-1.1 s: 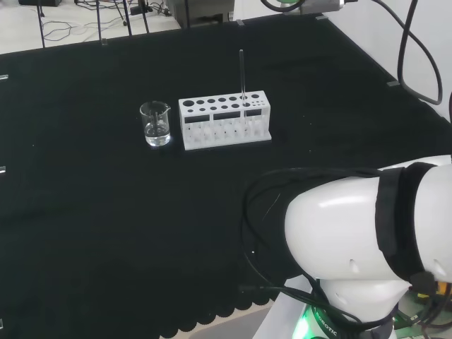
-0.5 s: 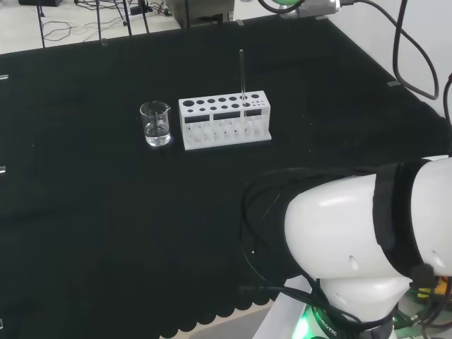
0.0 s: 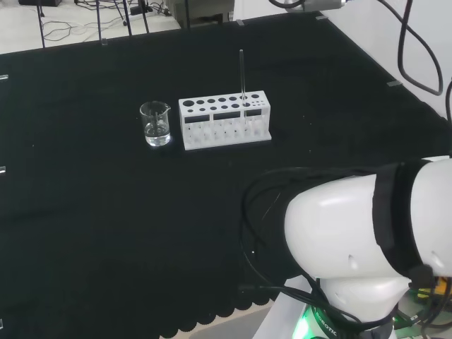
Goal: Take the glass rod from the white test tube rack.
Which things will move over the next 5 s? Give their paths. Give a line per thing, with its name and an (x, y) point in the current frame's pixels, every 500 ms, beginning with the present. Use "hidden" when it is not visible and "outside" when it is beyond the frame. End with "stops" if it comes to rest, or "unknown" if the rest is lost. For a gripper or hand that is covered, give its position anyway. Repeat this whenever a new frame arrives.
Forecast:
robot's hand: outside outside outside outside (210, 5) (211, 15) (209, 30) (211, 44) (209, 43) (218, 52) (224, 61)

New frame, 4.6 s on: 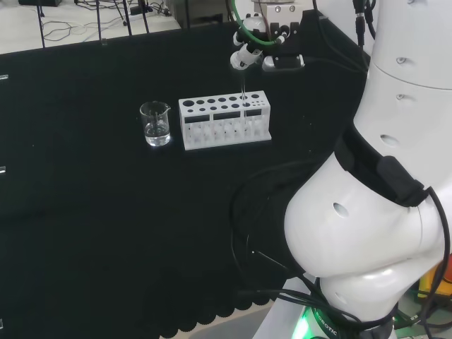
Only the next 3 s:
glass rod: (244, 90) (244, 90) (243, 91) (242, 91) (242, 92) (246, 78) (247, 55)
robot's hand: (220, 55) (223, 62) (220, 63) (220, 64) (220, 64) (228, 47) (231, 16)

